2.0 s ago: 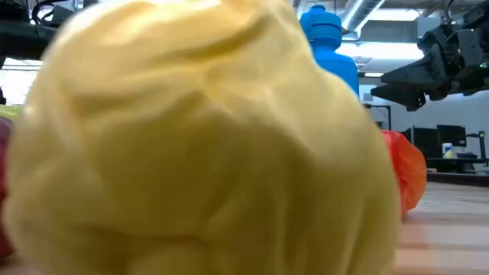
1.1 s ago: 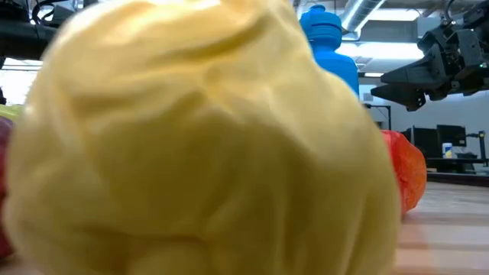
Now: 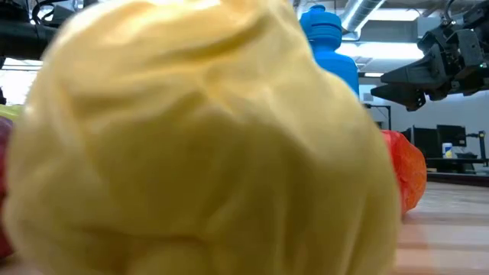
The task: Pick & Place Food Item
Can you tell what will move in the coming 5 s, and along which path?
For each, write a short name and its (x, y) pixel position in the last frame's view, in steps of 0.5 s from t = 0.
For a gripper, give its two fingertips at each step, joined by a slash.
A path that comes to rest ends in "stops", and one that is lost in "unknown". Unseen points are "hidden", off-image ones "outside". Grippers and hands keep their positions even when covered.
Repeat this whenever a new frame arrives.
left gripper: (180, 65)/(183, 80) (175, 63)/(180, 78) (171, 61)/(176, 76) (154, 56)/(162, 72) (126, 47)/(137, 67) (122, 44)/(136, 67) (122, 45)/(136, 68) (122, 54)/(136, 75) stops
right gripper: (380, 79)/(371, 92) (380, 79)/(371, 92) (380, 79)/(371, 92) (380, 79)/(371, 92) (380, 78)/(370, 91) (377, 65)/(369, 85) (372, 58)/(365, 78) (330, 42)/(330, 63) (281, 47)/(288, 67) (264, 46)/(274, 66) (264, 40)/(274, 62)

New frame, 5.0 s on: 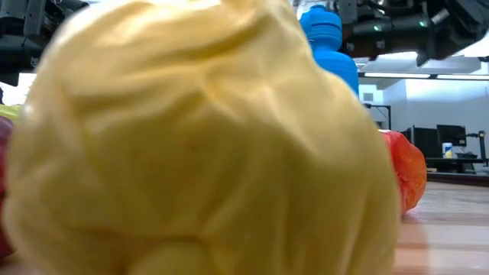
right gripper: (264, 40)/(274, 61) (267, 50)/(277, 70) (267, 63)/(277, 81) (269, 73)/(278, 89) (253, 75)/(262, 91) (253, 78)/(262, 93) (255, 81)/(264, 95) (257, 84)/(265, 98) (259, 85)/(266, 97) (260, 84)/(266, 94) (260, 84)/(264, 91)

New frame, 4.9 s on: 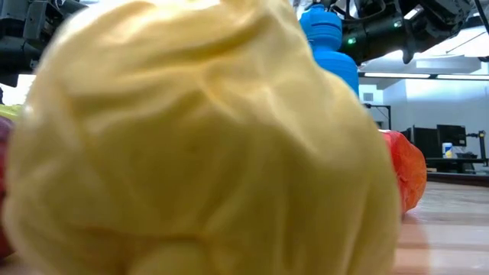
right gripper: (260, 84)/(264, 92) (260, 83)/(264, 90) (263, 76)/(267, 84) (282, 50)/(287, 59) (292, 62)/(293, 69) (298, 83)/(296, 89) (304, 105)/(298, 108) (319, 116)/(311, 118) (329, 122)/(319, 125) (333, 122)/(316, 125) (338, 120)/(312, 125)

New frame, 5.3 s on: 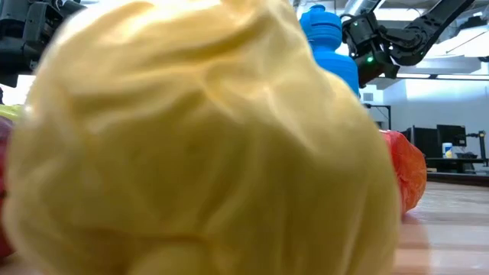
right gripper: (338, 118)/(312, 124) (333, 107)/(308, 114) (313, 77)/(300, 89) (309, 30)/(306, 44) (326, 0)/(319, 18) (335, 0)/(323, 27) (359, 2)/(343, 25) (367, 7)/(349, 37) (375, 12)/(355, 49) (369, 21)/(352, 59) (342, 37)/(336, 66)

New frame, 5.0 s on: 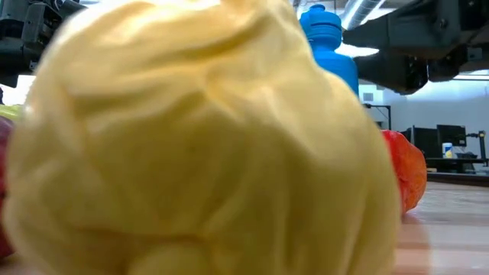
blue water bottle: (327, 110) (327, 110) (327, 110) (327, 110) (327, 110) (327, 108) (332, 86) (337, 63) (340, 52) (336, 89) (325, 93)
right gripper: (342, 37)/(336, 66) (333, 36)/(330, 63) (322, 26)/(322, 57) (309, 28)/(314, 57) (296, 30)/(306, 58) (296, 32)/(302, 49) (301, 21)/(305, 31) (306, 9)/(309, 14) (310, 7)/(311, 9) (311, 44)/(307, 52) (309, 57)/(302, 62)

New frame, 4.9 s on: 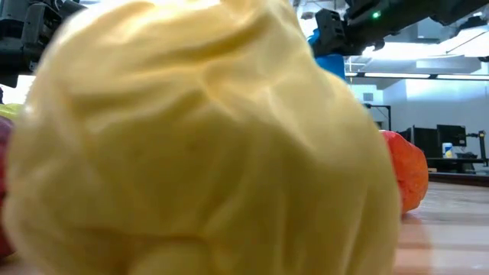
blue water bottle: (324, 90) (329, 102) (348, 105) (358, 113) (370, 123) (375, 130) (378, 137) (379, 141) stops
right gripper: (307, 53)/(301, 60) (318, 70)/(307, 73) (343, 73)/(330, 75) (356, 80)/(342, 82) (368, 91)/(354, 92) (373, 100)/(359, 101) (377, 109)/(363, 109) (382, 113)/(364, 113) (386, 110)/(360, 110) (391, 107)/(355, 107) (395, 87)/(350, 88)

